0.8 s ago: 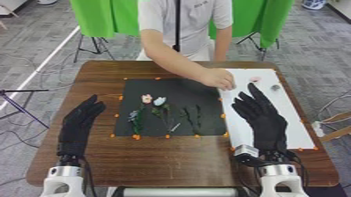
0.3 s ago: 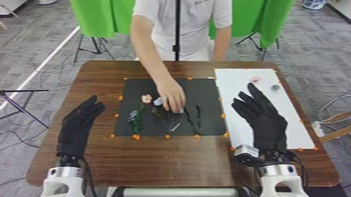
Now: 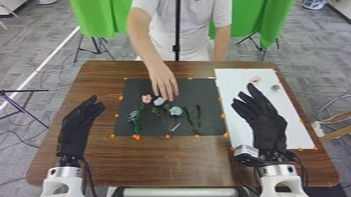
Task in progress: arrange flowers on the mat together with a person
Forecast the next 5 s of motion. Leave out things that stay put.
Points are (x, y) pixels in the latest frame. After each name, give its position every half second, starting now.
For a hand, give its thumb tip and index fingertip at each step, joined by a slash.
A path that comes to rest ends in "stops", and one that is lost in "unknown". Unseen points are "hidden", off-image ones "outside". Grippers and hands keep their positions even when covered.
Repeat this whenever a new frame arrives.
left robot hand: (104, 106)/(96, 96) (104, 106)/(95, 96) (103, 106)/(95, 96) (102, 107)/(93, 96) (101, 107)/(93, 96) (99, 105)/(92, 95) (97, 104)/(91, 94) (97, 105)/(91, 95) stops
right robot hand: (232, 105)/(250, 83) (233, 105)/(249, 84) (248, 93)/(257, 66) (264, 79)/(272, 65) (269, 83)/(279, 70) (270, 93)/(275, 87) (261, 88)/(264, 84) (236, 74)/(239, 73) (209, 89)/(209, 86) (191, 100)/(190, 94) (190, 102)/(189, 97)
human hand on the left: (157, 95)/(165, 100) (135, 55)/(145, 55) outside outside outside outside outside outside outside outside outside

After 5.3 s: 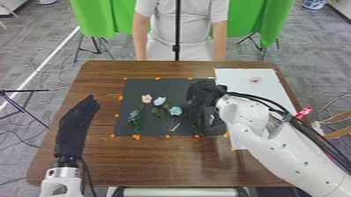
pink flower: (255, 80) (255, 80) (255, 80) (255, 80) (255, 80) (255, 80) (255, 80) (255, 80) (255, 80) (245, 87) (226, 99)
right robot hand: (189, 104)/(188, 98) (190, 105)/(189, 98) (190, 105)/(189, 98) (189, 107)/(188, 99) (187, 108)/(186, 100) (215, 99)/(223, 86) (244, 89)/(260, 72) (257, 91)/(274, 74) (253, 98)/(267, 83) (253, 99)/(266, 84) (253, 99)/(264, 85)
human hand on the left: outside outside outside outside outside outside outside outside (239, 66)/(246, 68) (235, 80)/(241, 83) (228, 84)/(234, 87)

